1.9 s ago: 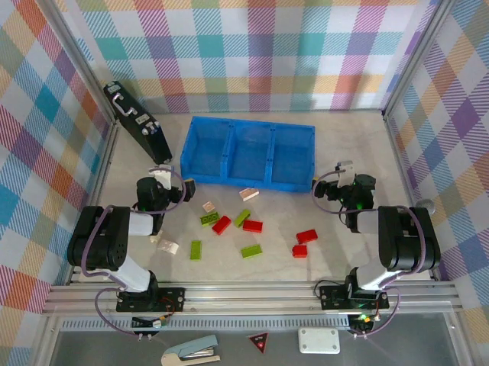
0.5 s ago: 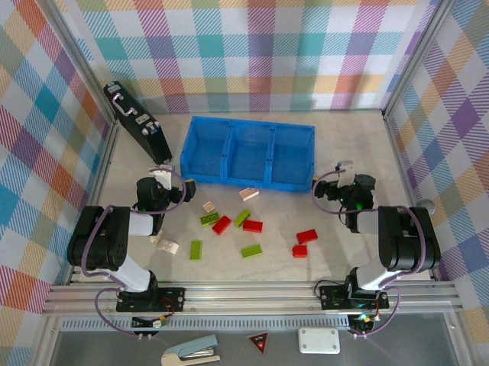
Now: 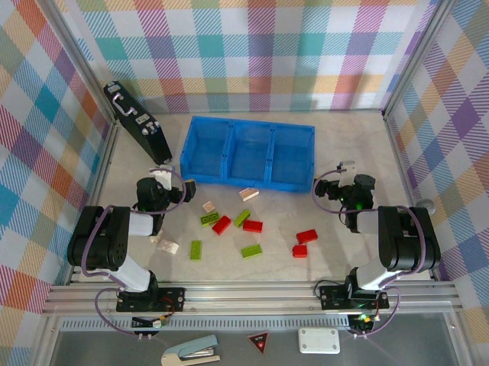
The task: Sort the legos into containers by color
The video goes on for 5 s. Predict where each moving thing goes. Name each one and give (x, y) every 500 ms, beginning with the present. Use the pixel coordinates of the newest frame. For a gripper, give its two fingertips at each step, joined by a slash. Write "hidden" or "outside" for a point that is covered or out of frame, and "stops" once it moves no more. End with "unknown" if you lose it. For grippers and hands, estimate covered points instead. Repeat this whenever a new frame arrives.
robot's left gripper: (167, 178)/(191, 180) (164, 177)/(188, 179) (156, 176)/(182, 174) (150, 178)/(176, 172) (150, 181)/(178, 177) (152, 185)/(180, 184) stops
robot's right gripper: (318, 178)/(341, 175) (319, 175)/(342, 172) (317, 175)/(342, 174) (317, 187)/(339, 192) (311, 214)/(330, 220) (299, 227)/(322, 229) (293, 232)/(316, 232) (291, 236)/(314, 235) (294, 237)/(317, 236) (295, 240)/(317, 239) (296, 240)/(315, 240)

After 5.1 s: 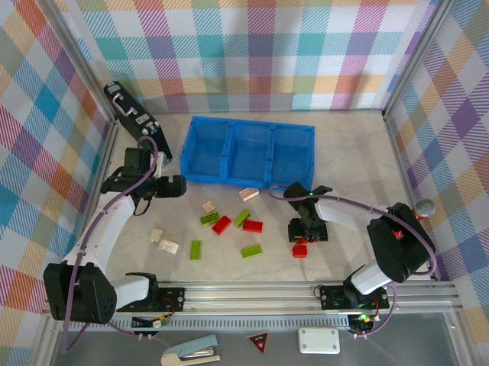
long red lego brick: (306, 238) (300, 222) (294, 206) (295, 189) (302, 172) (300, 164) (297, 163) (296, 163) (296, 163) (296, 163) hidden
robot's right gripper: (296, 240)/(315, 240) (296, 238)/(315, 238) (287, 215)/(306, 214) (281, 180)/(299, 180) (294, 169)/(311, 169) (290, 165)/(307, 165) (288, 164)/(304, 164) (288, 165)/(305, 164) (288, 163)/(306, 162) (287, 156)/(306, 156) (279, 182)/(298, 179)

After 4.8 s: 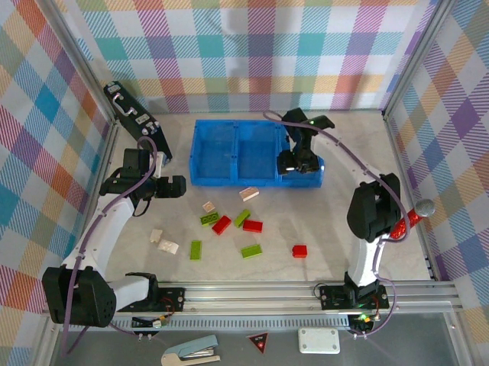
green lego brick: (242, 217) (242, 217) (242, 217) (242, 217) (242, 217) (242, 217) (242, 217) (242, 218) (242, 219) (243, 216) (246, 197)
robot's right gripper: (284, 173)/(304, 171) (265, 193)/(284, 186) (242, 205)/(259, 193) (232, 222)/(248, 207) (232, 224)/(250, 207) (234, 226)/(250, 211) (234, 223)/(247, 210) (235, 224)/(249, 211) (236, 223)/(249, 212) (237, 221)/(249, 211) (237, 202)/(252, 194)

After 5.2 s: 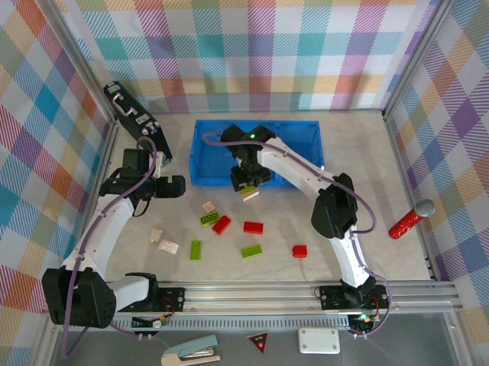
green lego brick: (248, 188) (258, 164) (258, 162) (257, 162) (257, 164) stops
robot's left gripper: (152, 185)/(179, 185) (151, 185)/(179, 184) (152, 185)/(179, 184) (152, 185)/(179, 184) (152, 185)/(179, 184) (152, 185)/(179, 184) (153, 188)/(180, 185) (162, 194)/(188, 190) (182, 205)/(207, 200) (193, 213)/(217, 206) (198, 222)/(220, 215)
robot's right gripper: (243, 187)/(258, 182) (251, 163)/(267, 163) (251, 162)/(266, 162) (251, 162)/(266, 162) (250, 162)/(267, 162) (250, 156)/(269, 156) (255, 157)/(275, 156) (269, 171)/(291, 170) (281, 188)/(302, 187) stops

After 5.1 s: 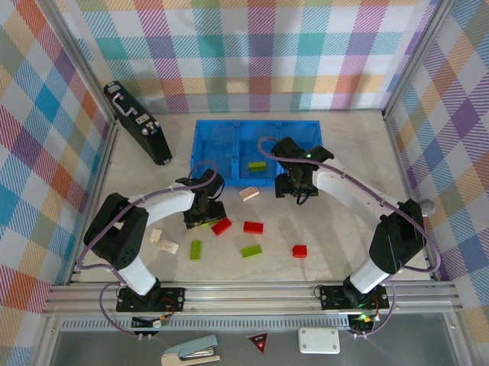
green lego brick: (209, 220) (207, 220) (208, 207) (209, 189) (210, 172) (216, 161) stops
robot's left gripper: (197, 223)/(219, 217) (198, 222)/(215, 218) (197, 220)/(213, 216) (202, 195)/(218, 194) (203, 171)/(219, 172) (209, 160)/(224, 161) (211, 160)/(225, 160) (212, 160)/(226, 160) (210, 161)/(227, 161) (209, 159)/(226, 158) (201, 151)/(220, 151)
robot's right gripper: (284, 192)/(305, 191) (284, 192)/(305, 191) (286, 192)/(307, 191) (296, 201)/(318, 201) (306, 205)/(329, 206) (311, 208)/(335, 209) (313, 210)/(336, 212) (313, 210)/(336, 212) (313, 210)/(336, 211) (313, 210)/(337, 212) (308, 211)/(331, 212)

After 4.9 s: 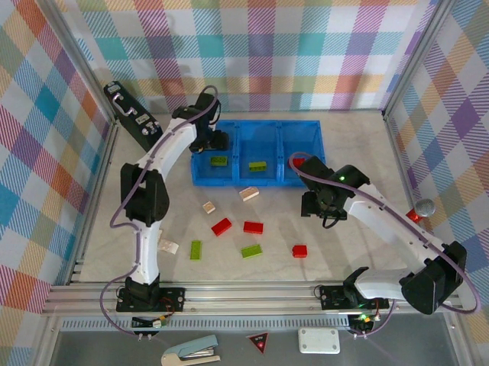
short red lego brick: (300, 251) (300, 251) (300, 251) (300, 251) (300, 253) (300, 253) (300, 252) (303, 238) (305, 208) (303, 184) (299, 176)
robot's left gripper: (204, 148)/(222, 148) (182, 165)/(202, 163) (164, 179)/(184, 177) stops
robot's right gripper: (310, 210)/(333, 212) (300, 215)/(322, 216) (294, 235)/(314, 237) (293, 248)/(311, 250) (293, 253)/(309, 255) (294, 254)/(307, 256) (295, 255)/(308, 256) (296, 240)/(309, 241) (300, 206)/(313, 208) (299, 175)/(311, 176) (295, 167)/(306, 168)

